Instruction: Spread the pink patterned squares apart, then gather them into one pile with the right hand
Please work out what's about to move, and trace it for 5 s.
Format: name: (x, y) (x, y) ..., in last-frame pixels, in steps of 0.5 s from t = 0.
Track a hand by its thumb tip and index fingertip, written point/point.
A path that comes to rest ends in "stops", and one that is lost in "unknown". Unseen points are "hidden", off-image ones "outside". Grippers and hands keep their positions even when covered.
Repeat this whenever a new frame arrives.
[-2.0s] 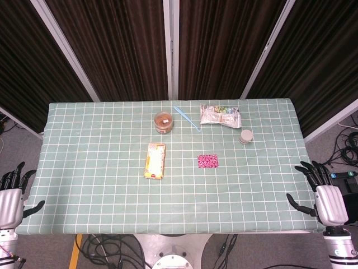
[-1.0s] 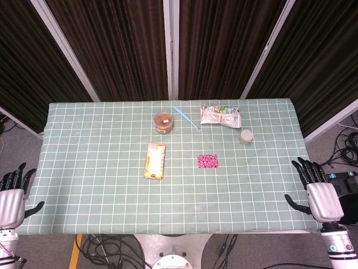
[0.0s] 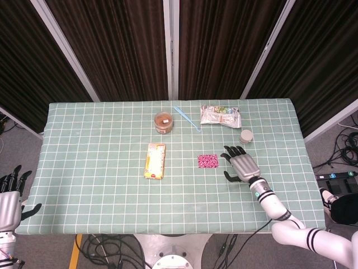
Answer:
pink patterned square: (208, 161) (208, 161) (208, 165) (210, 176) (211, 178) (211, 182) stops
pink patterned square: (208, 161) (208, 161) (208, 162) (208, 165) (208, 165) (208, 165) (208, 165) (209, 164) (232, 164) (237, 164) (237, 164)
right robot hand: (224, 171)/(221, 155) (213, 170)/(209, 155) (211, 175)/(207, 160) (214, 189)/(209, 174) (215, 191)/(211, 176) (213, 190)/(209, 175) (212, 183)/(209, 168) (209, 180)/(206, 165) (229, 178)/(227, 163) (227, 171)/(227, 154) (215, 170)/(210, 151)

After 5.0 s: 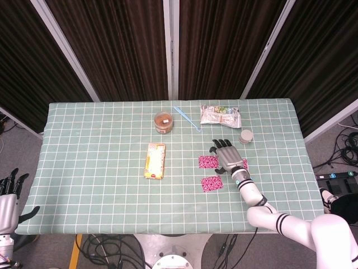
pink patterned square: (237, 164) (237, 164) (237, 164) (237, 164) (237, 164) (237, 164) (237, 164) (237, 164) (237, 165) (233, 166) (217, 174)
pink patterned square: (208, 162) (208, 162) (209, 163) (210, 166) (212, 180) (210, 183) stops
right robot hand: (215, 170)/(210, 151) (210, 170)/(206, 153) (209, 170)/(206, 155) (212, 174)/(208, 158) (215, 187)/(209, 171) (213, 190)/(206, 175) (217, 187)/(211, 170) (227, 177)/(224, 158) (235, 172)/(234, 156) (231, 173)/(231, 158) (216, 180)/(214, 166)

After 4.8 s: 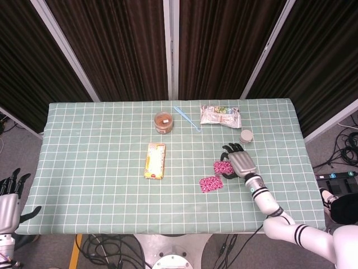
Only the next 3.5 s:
pink patterned square: (224, 168) (207, 183) stops
right robot hand: (222, 174)/(222, 160) (208, 189)/(202, 175) (210, 191)/(204, 175) (213, 191)/(208, 175) (206, 187)/(205, 172) (210, 189)/(209, 174) (225, 179)/(225, 162) (263, 177)/(266, 153)

